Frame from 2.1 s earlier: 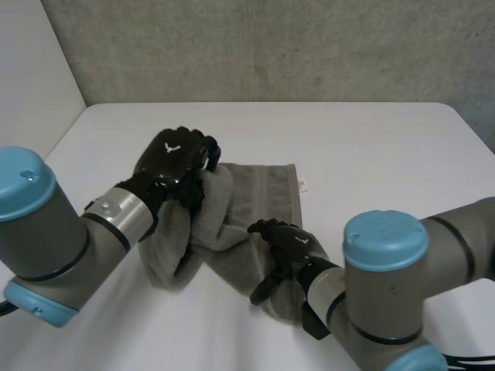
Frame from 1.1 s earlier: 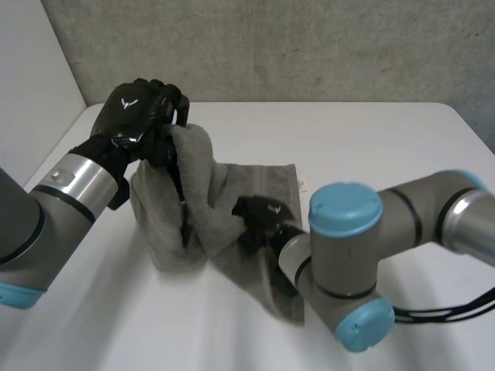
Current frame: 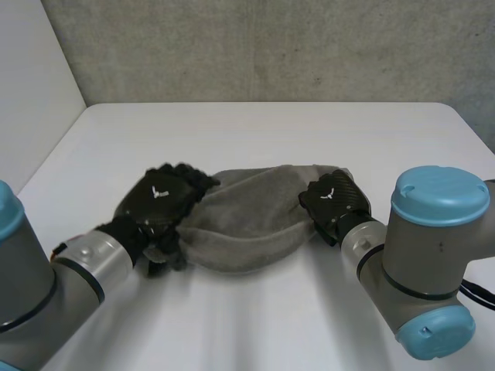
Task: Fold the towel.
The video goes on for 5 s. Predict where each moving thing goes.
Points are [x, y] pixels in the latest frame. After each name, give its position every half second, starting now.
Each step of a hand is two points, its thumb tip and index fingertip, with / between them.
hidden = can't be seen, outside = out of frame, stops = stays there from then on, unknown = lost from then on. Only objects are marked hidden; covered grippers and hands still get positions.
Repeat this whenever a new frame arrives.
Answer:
gray towel: [247, 218] [242, 218] [243, 214] [242, 220] [250, 154] [238, 171] [238, 190] [240, 205] [236, 197] [228, 186] [227, 114]
left black robot hand: [179, 264]/[218, 182] [166, 238]/[186, 191] [154, 237]/[170, 212] [155, 251]/[182, 210] [152, 157]/[167, 121] [149, 201]/[161, 156] [151, 222]/[169, 183] [152, 231]/[178, 200] [135, 202]/[156, 167] [105, 186]/[123, 155] [40, 63]/[41, 23]
right black robot hand: [329, 241]/[302, 202] [353, 232]/[335, 197] [357, 217]/[337, 182] [351, 226]/[331, 191] [353, 134]/[335, 93] [340, 179]/[314, 142] [341, 217]/[314, 182] [345, 246]/[319, 212] [338, 213]/[316, 177] [346, 205]/[327, 170] [416, 75]/[386, 24]

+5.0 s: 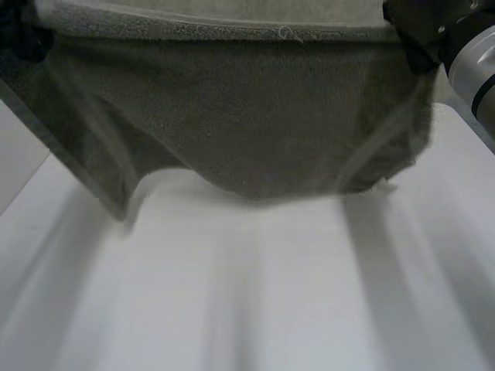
gray towel: [224, 108] [229, 87] [236, 125] [246, 183] [241, 177] [246, 179] [264, 221] [254, 231] [253, 230] stops
left black robot hand: [35, 56]/[35, 15] outside [118, 207]/[131, 182] [105, 201]/[116, 174] [85, 193]/[96, 163] [80, 197]/[93, 164] [89, 221]/[103, 189] [105, 220]/[115, 177] [107, 220]/[113, 157] [116, 230]/[124, 162] [124, 239]/[135, 167]
right black robot hand: [418, 70]/[388, 17] outside [350, 236]/[323, 209] [364, 229]/[340, 198] [389, 215]/[367, 178] [416, 195]/[389, 154] [431, 192]/[395, 153] [399, 193]/[371, 155] [406, 186]/[380, 138] [413, 217]/[389, 175] [420, 249]/[397, 211]

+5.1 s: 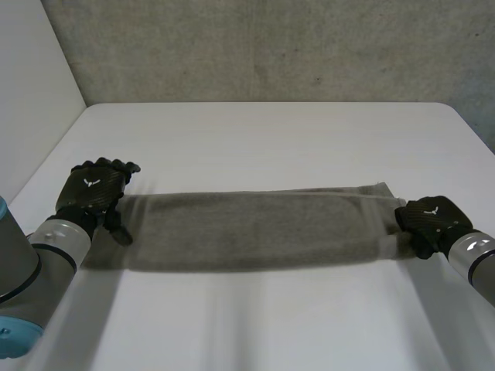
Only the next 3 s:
gray towel: [249, 230] [344, 243] [277, 241] [277, 241] [276, 241] [259, 240] [238, 240]
left black robot hand: [126, 241]/[138, 169] [121, 229]/[130, 155] [128, 209]/[137, 131] [152, 215]/[165, 135] [165, 226]/[180, 147] [157, 211]/[166, 128] [144, 189]/[145, 100]
right black robot hand: [422, 255]/[399, 219] outside [228, 274]/[198, 235] [324, 249]/[282, 194] [368, 271]/[336, 224] [300, 286]/[261, 240] [209, 297]/[158, 246]

